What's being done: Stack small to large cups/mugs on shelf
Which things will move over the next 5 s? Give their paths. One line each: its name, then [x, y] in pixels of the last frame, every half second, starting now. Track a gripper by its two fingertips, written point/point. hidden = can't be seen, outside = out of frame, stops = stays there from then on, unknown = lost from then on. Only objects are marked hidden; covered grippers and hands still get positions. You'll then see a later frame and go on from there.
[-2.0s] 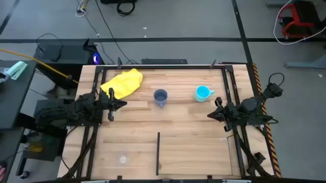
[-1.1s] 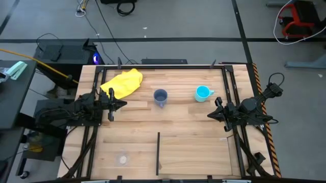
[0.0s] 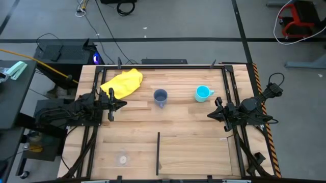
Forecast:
robot's left gripper: [127, 103]/[127, 104] [127, 102]/[127, 103] [124, 92]/[124, 93] [123, 90]/[123, 90] [120, 89]/[120, 89] [121, 89]/[120, 89] [121, 90]/[121, 90] [123, 90]/[122, 90] [124, 93]/[124, 93] [125, 93]/[125, 94] [126, 95]/[126, 95]
robot's right gripper: [207, 116]/[207, 115] [207, 116]/[207, 115] [207, 116]/[207, 115] [220, 103]/[220, 102] [245, 82]/[244, 82] [227, 78]/[227, 78] [225, 77]/[227, 76] [224, 84]/[226, 83] [212, 87]/[214, 85] [204, 84]/[206, 83] [206, 89]/[208, 88]

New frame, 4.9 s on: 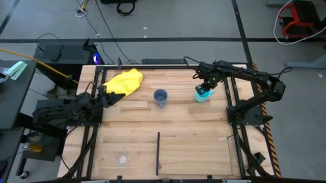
turquoise mug: [203, 94] [203, 94] [201, 95] [195, 97] [189, 99] stops
robot's left gripper: [126, 95]/[126, 95] [126, 95]/[126, 95] [127, 95]/[126, 96] [126, 95]/[126, 96] [126, 92]/[126, 93] [125, 91]/[125, 91] [125, 91]/[125, 91] [125, 91]/[125, 91] [117, 88]/[117, 88] [121, 95]/[121, 95] [113, 119]/[113, 119]
robot's right gripper: [205, 90]/[208, 89] [206, 86]/[208, 85] [204, 89]/[207, 88] [200, 95]/[201, 95] [195, 99]/[195, 99] [193, 100]/[194, 101] [193, 100]/[195, 100] [193, 100]/[195, 100] [192, 94]/[194, 94] [195, 93]/[197, 92] [196, 95]/[198, 94]

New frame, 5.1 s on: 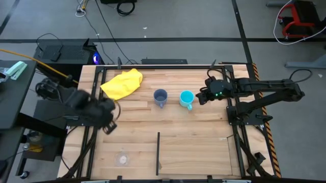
clear plastic cup: [122, 159] [122, 159] [122, 159] [122, 159] [122, 159] [125, 156] hidden [154, 109] [175, 113] [177, 119] [174, 120]
robot's left gripper: [110, 124]/[110, 124] [108, 149]/[109, 150] [111, 156]/[114, 158] [112, 157]/[116, 159] [113, 159]/[116, 160] [119, 153]/[120, 153] [124, 125]/[124, 125] [154, 101]/[154, 101] [172, 110]/[172, 110] [173, 116]/[173, 116] [169, 116]/[169, 116]
robot's right gripper: [196, 96]/[198, 95] [195, 101]/[197, 100] [196, 105]/[197, 103] [196, 108]/[198, 106] [197, 109]/[198, 107] [197, 109]/[198, 107] [199, 110]/[201, 108] [213, 111]/[215, 110] [216, 113]/[218, 111] [210, 116]/[212, 114] [209, 116]/[211, 115]

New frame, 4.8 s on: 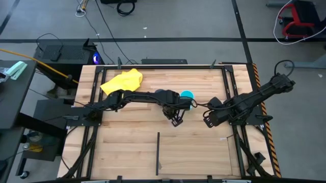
robot's left gripper: [170, 117]/[170, 117] [168, 116]/[168, 116] [169, 115]/[170, 116] [169, 114]/[171, 117] [160, 107]/[163, 111] [157, 121]/[159, 124] [151, 138]/[153, 141] [144, 151]/[145, 153] stops
robot's right gripper: [209, 116]/[211, 114] [208, 116]/[210, 114] [208, 116]/[210, 114] [207, 117]/[209, 115] [199, 119]/[199, 117] [184, 107]/[184, 104] [178, 113]/[178, 110] [173, 116]/[172, 113] stops

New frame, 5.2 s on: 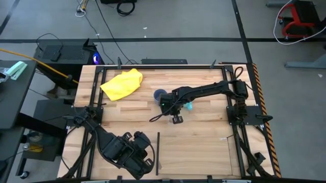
clear plastic cup: [173, 120] [178, 117] [185, 111] hidden [206, 150] [203, 152] [202, 152] [202, 152] [202, 152] hidden hidden
robot's left gripper: [144, 151]/[145, 152] [148, 146]/[148, 147] [153, 135]/[154, 135] [155, 129]/[156, 130] [156, 128]/[156, 129] [157, 128]/[157, 129] [158, 129]/[158, 130] [158, 129]/[158, 129] [158, 129]/[158, 130] [155, 130]/[155, 131] [152, 138]/[152, 138]
robot's right gripper: [171, 113]/[171, 113] [178, 110]/[179, 110] [201, 111]/[201, 111] [214, 142]/[214, 142] [212, 146]/[212, 146] [210, 149]/[210, 149] [208, 150]/[210, 150] [210, 149]/[213, 147] [209, 141]/[207, 138] [202, 148]/[200, 145] [200, 151]/[198, 149]

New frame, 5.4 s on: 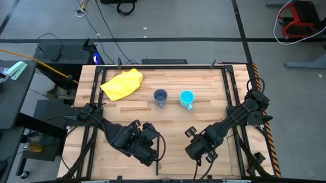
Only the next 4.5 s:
robot's left gripper: [151, 139]/[152, 140] [151, 139]/[152, 140] [151, 140]/[151, 141] [151, 140]/[151, 140] [152, 139]/[152, 139] [153, 136]/[153, 136] [154, 132]/[154, 133] stops
robot's right gripper: [198, 149]/[196, 147] [198, 148]/[196, 146] [202, 146]/[200, 144] [200, 145]/[200, 145] [210, 142]/[210, 142] [220, 147]/[220, 147] [223, 148]/[223, 148] [222, 149]/[222, 149] [221, 150]/[223, 148] [219, 145]/[220, 143]

